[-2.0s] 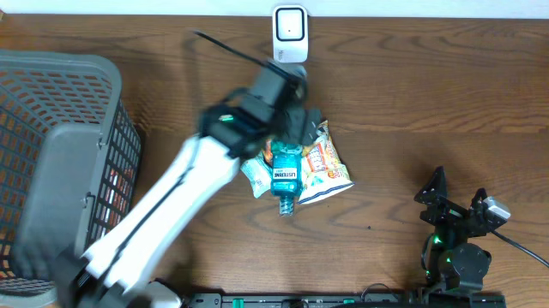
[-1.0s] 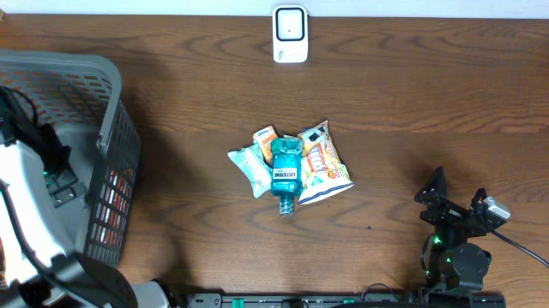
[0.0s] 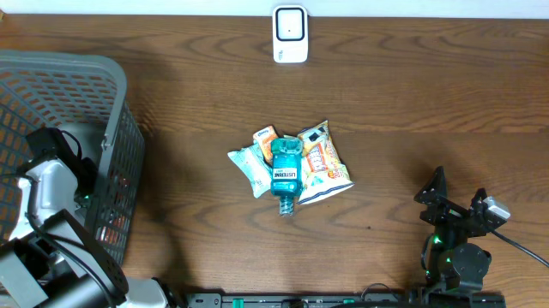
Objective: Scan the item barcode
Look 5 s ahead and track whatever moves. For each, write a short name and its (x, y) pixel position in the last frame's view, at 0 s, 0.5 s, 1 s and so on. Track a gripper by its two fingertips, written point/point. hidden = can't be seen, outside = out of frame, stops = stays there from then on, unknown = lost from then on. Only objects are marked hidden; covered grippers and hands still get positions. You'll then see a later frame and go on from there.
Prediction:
red snack bar: (112, 209) (87, 189) (86, 188) (69, 171) (53, 154) (36, 137) (162, 151) (220, 165) (226, 173) (227, 175) (227, 177)
robot's left gripper: (114, 214)/(93, 182) (78, 195)/(73, 155) (87, 206)/(74, 166) (107, 207)/(87, 175) (96, 191)/(96, 190) (36, 133)/(36, 131) (209, 123)/(210, 123) (225, 172)/(227, 172) (215, 175)/(254, 171) outside (65, 58)/(157, 70)

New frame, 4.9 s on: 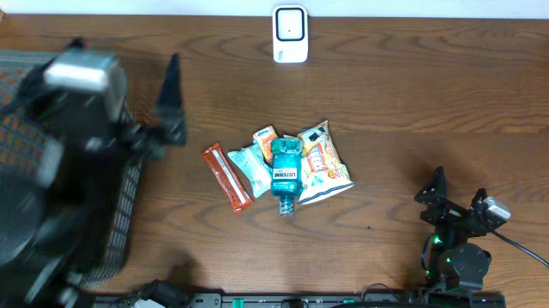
robot's left gripper: (87, 41)/(176, 55) (89, 122)/(169, 156) (65, 251)/outside outside outside (99, 250)/(163, 288) (157, 227)/(206, 261) (166, 221)/(212, 250) (179, 209)/(220, 230) (185, 186)/(224, 203) (186, 185)/(224, 198)
robot's right gripper: (441, 168)/(479, 188) (404, 171)/(440, 176) (363, 195)/(393, 180) (349, 215)/(371, 192) (356, 204)/(381, 184) (369, 166)/(370, 165) (322, 179)/(322, 179) (333, 178)/(334, 178) (315, 168)/(339, 160) (307, 185)/(328, 171) (287, 201)/(314, 173)

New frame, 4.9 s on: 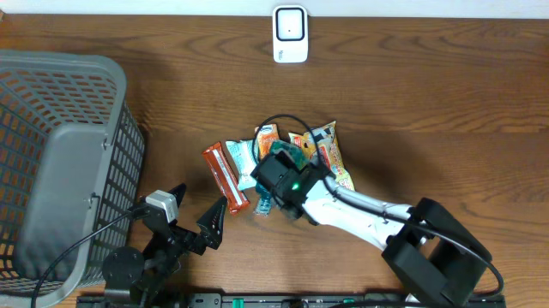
yellow and white snack bag: (323, 168) (324, 166) (324, 164) (322, 162) (318, 160) (315, 158) (315, 129) (312, 64) (299, 22) (294, 20) (372, 32)
blue Listerine bottle: (277, 175) (276, 177) (275, 186) (274, 190) stops
robot's left gripper: (186, 185)/(224, 198) (186, 185)/(224, 198) (188, 194)/(225, 204) (190, 204)/(226, 212) stops
robot's right gripper: (290, 198)/(317, 171) (309, 190)/(342, 170) (327, 182)/(327, 182) (304, 192)/(304, 192) (289, 175)/(290, 176) (306, 157)/(306, 158) (306, 146)/(306, 146) (300, 69)/(300, 69) (292, 14)/(292, 14) (286, 11)/(287, 11) (371, 24)/(371, 24)

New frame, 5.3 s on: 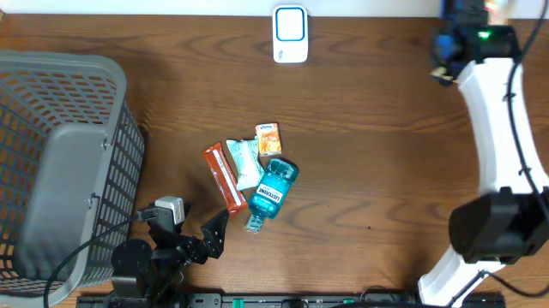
yellow and white snack bag: (476, 36) (533, 112) (528, 133) stops
blue Listerine bottle: (272, 193) (272, 193) (272, 193) (272, 193) (272, 193) (272, 193) (276, 194) (293, 196) (300, 195) (307, 193) (304, 187)
robot's right gripper: (477, 53)/(478, 53) (536, 122)/(539, 123) (534, 115)/outside (457, 66)/(493, 100) (320, 125)/(357, 142) (262, 171)/(291, 175) (262, 187)/(288, 189) (287, 203)/(311, 201) (289, 202)/(316, 194) (305, 197)/(314, 192) (293, 190)/(303, 186)

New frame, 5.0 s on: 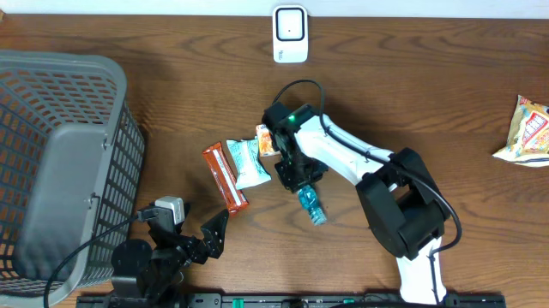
blue Listerine bottle: (304, 187) (287, 192) (313, 178) (325, 170) (326, 170) (321, 170) (315, 170) (304, 175) (305, 175) (309, 177) (314, 186)
robot's right gripper: (293, 190)/(303, 186) (277, 197)/(285, 195) (303, 182)/(311, 179) (316, 171)/(325, 168) (313, 170)/(330, 164) (312, 162)/(321, 158) (313, 162)/(315, 162) (295, 172)/(297, 171) (301, 165)/(304, 164) (302, 167)/(304, 167) (309, 178)/(310, 179)

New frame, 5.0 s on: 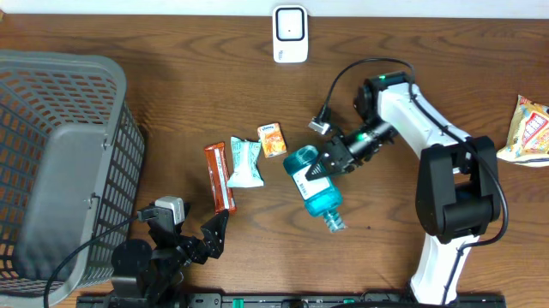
blue Listerine bottle: (314, 186) (312, 185) (311, 185) (308, 182) (307, 155) (311, 99) (314, 44) (312, 25) (339, 24) (407, 40) (470, 92)
robot's right gripper: (309, 178)/(310, 179) (307, 176)/(307, 176) (306, 176)/(307, 176) (306, 176)/(307, 176) (301, 152)/(302, 151) (315, 104)/(319, 102) (305, 37)/(310, 33) (300, 32)/(303, 28) (336, 28)/(340, 24) (452, 55)/(458, 52) (507, 105)/(513, 105)

